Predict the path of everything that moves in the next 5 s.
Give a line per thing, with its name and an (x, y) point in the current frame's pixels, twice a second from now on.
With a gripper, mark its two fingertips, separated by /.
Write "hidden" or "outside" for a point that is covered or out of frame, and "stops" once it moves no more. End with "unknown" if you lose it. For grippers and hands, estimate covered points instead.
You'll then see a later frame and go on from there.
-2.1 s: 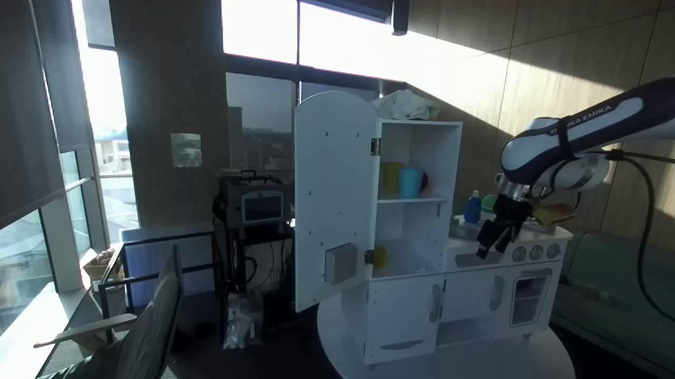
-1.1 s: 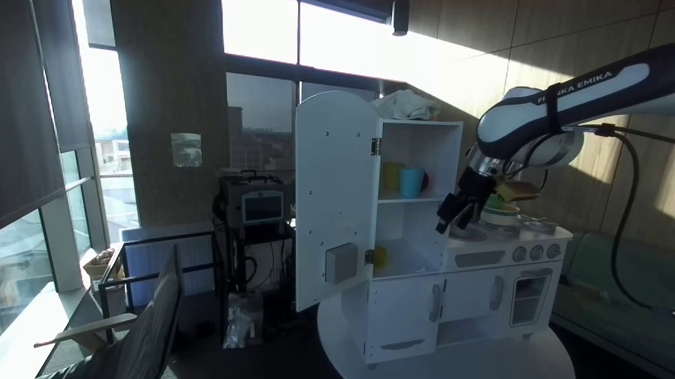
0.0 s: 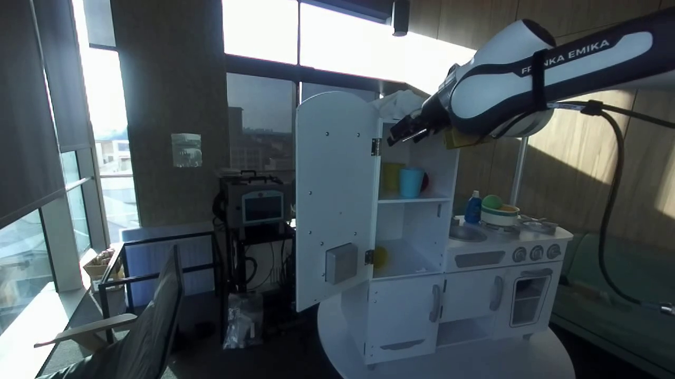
light blue cup: (410, 182) (410, 182) (410, 182) (411, 182) (411, 182) (410, 182) (411, 182) (413, 183) (417, 184) (427, 185) (452, 188)
gripper: (413, 139)/(389, 143) (416, 157)/(394, 162) (411, 165)/(390, 173) (415, 168)/(394, 176) (416, 173)/(397, 181) (408, 183)/(398, 187) (405, 182)/(402, 182) (408, 181)/(405, 181) (412, 181)/(409, 180) (416, 182)/(413, 181) (436, 183)/(434, 182)

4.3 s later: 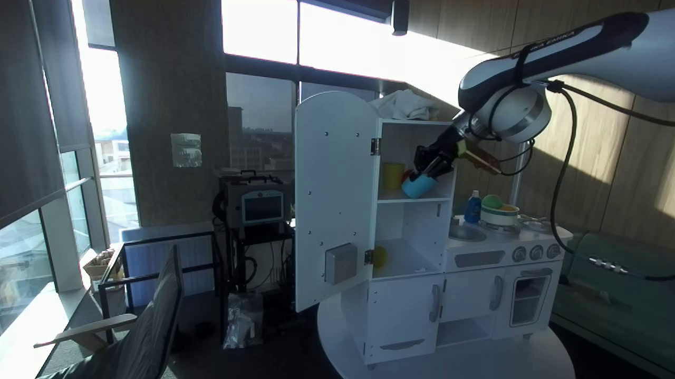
light blue cup: (419, 184) (444, 187) (469, 189) (483, 190) (481, 197) (476, 206) (468, 217) (460, 228) stops
gripper: (414, 181)/(411, 180) (426, 183)/(424, 182) (460, 184)/(457, 183) (476, 185)/(474, 184) (472, 190)/(470, 189) (469, 203)/(467, 203) (460, 220)/(458, 220) (461, 217)/(451, 217) (480, 203)/(457, 204) (519, 188)/(494, 193) (528, 180)/(504, 188)

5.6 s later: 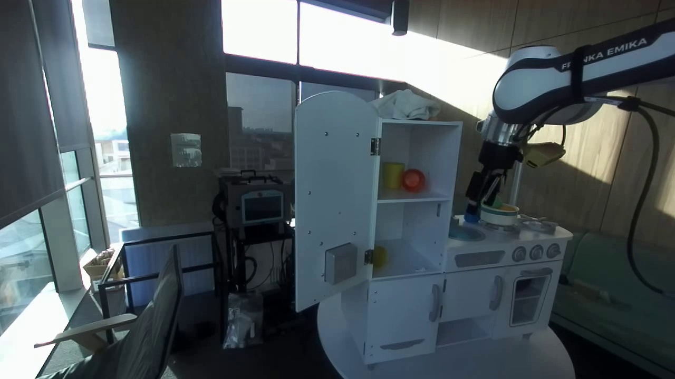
gripper: (490, 204)/(474, 213) (446, 203)/(433, 210) (427, 204)/(413, 209) (419, 190)/(403, 195) (420, 175)/(402, 177) (426, 174)/(406, 175) (423, 173)/(402, 173) (422, 178)/(401, 180) (420, 176)/(404, 178) (415, 180)/(412, 181) (417, 181)/(414, 182)

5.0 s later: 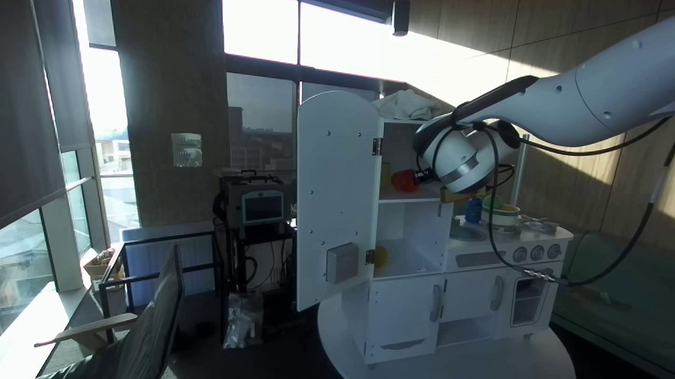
red cup: (404, 181) (409, 182) (419, 183) (420, 184) (422, 182) (424, 184) (431, 186) (439, 186) (451, 188) (468, 192) (477, 196)
gripper: (417, 181)/(414, 182) (420, 183)/(418, 184) (432, 187)/(427, 188) (434, 190)/(420, 193) (431, 186)/(429, 187) (433, 185)/(431, 185) (438, 191)/(436, 190) (439, 191)/(437, 190) (464, 192)/(463, 191) (487, 197)/(485, 197) (489, 201)/(487, 201)

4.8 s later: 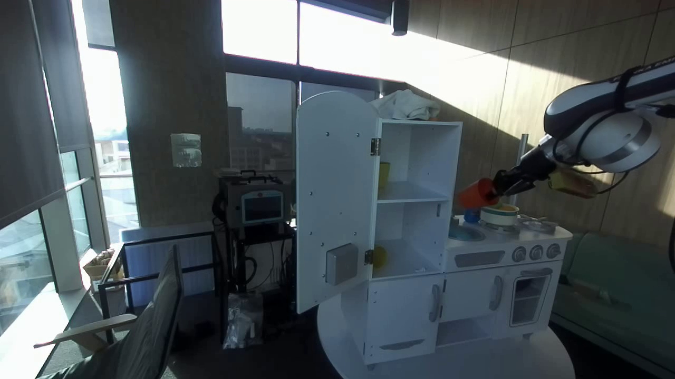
red cup: (478, 195) (476, 199) (473, 204) (470, 210) (466, 216) (466, 221) (466, 222) (463, 224) stops
gripper: (489, 199)/(488, 199) (488, 202)/(486, 202) (484, 207)/(482, 207) (476, 215)/(473, 215) (474, 215)/(472, 215) (481, 216)/(467, 215) (488, 215)/(464, 213) (484, 215)/(461, 211) (474, 215)/(451, 211) (492, 205)/(469, 204) (511, 199)/(489, 201)

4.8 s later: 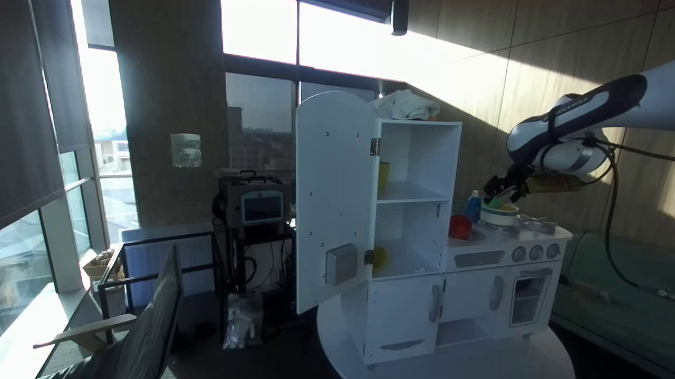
gripper: (510, 201)/(486, 202) (508, 200)/(491, 202) (482, 222)/(477, 225) (475, 236)/(473, 243) (472, 247)/(469, 252) (455, 281)/(450, 280) (427, 278)/(416, 271) (415, 275)/(399, 274) (406, 263)/(387, 263) (404, 257)/(384, 258) (403, 253)/(383, 254)

